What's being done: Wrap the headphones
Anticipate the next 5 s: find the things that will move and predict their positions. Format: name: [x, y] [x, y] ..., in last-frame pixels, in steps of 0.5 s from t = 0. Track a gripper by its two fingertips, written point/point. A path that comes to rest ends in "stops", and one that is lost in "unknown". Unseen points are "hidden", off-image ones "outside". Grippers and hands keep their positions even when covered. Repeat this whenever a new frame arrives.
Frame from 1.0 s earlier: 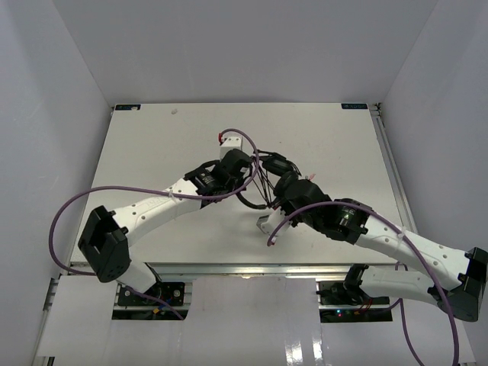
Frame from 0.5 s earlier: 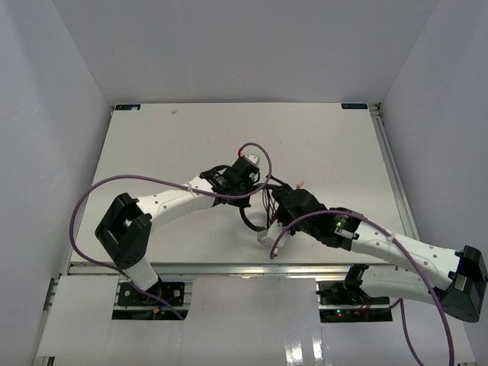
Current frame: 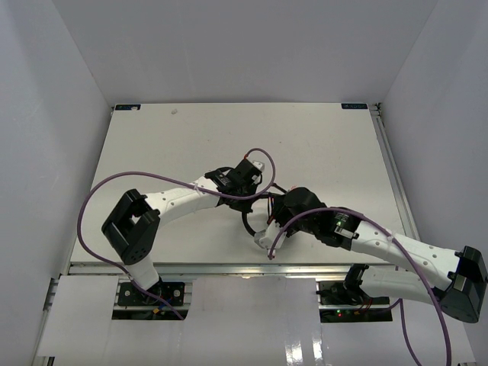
black headphones with cable: [272, 213] [275, 217] [277, 217] [278, 217] [279, 217] [279, 217] [278, 219] [277, 221] [275, 225] [274, 226] [255, 204]
robot's left gripper: [248, 210]/[249, 210] [250, 212]/[251, 212] [251, 214]/[252, 215] [253, 215]/[254, 215] [254, 215]/[254, 216] [253, 215]/[254, 215] [254, 213]/[255, 213] [251, 216]/[251, 217] [249, 219]/[250, 220] [249, 221]/[250, 221] [232, 207]/[233, 207]
robot's right gripper: [275, 198]/[275, 198] [277, 195]/[276, 195] [272, 194]/[271, 194] [266, 197]/[266, 197] [264, 198]/[264, 198] [264, 195]/[264, 194] [266, 190]/[265, 188] [267, 193]/[265, 185] [272, 203]/[267, 189] [274, 207]/[268, 193] [274, 191]/[272, 175]

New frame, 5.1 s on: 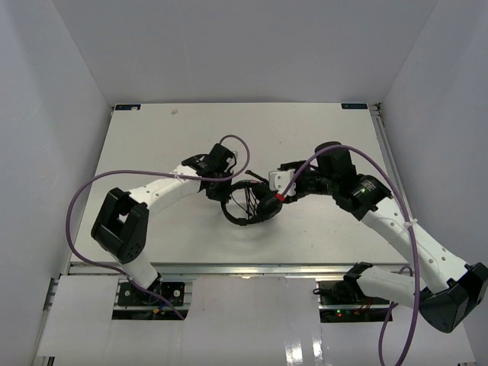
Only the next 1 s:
black headphones with cable: [252, 201] [241, 184] [239, 184]
robot's left gripper: [226, 201]/[227, 201] [212, 185]/[214, 185] [203, 177]/[222, 178]
robot's right gripper: [278, 186]/[277, 170] [297, 182]/[304, 166] [304, 194]/[314, 176]

